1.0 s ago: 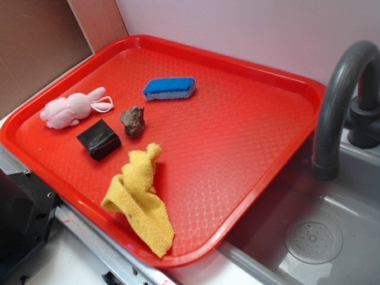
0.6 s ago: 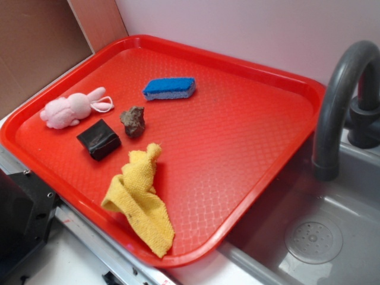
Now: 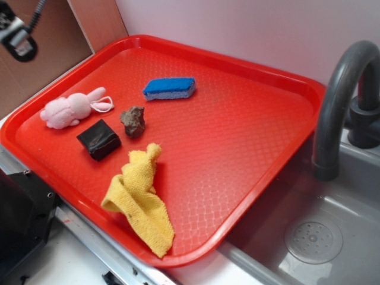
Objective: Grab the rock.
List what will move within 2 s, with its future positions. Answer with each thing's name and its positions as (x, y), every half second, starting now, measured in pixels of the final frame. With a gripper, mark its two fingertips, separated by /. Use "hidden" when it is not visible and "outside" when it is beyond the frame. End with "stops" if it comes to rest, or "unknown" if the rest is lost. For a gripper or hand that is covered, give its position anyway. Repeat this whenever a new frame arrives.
robot's right gripper: (14, 36)/(34, 52) (43, 56)/(64, 76) (52, 79)/(75, 102) (64, 101)/(83, 123) (72, 109)/(88, 129)

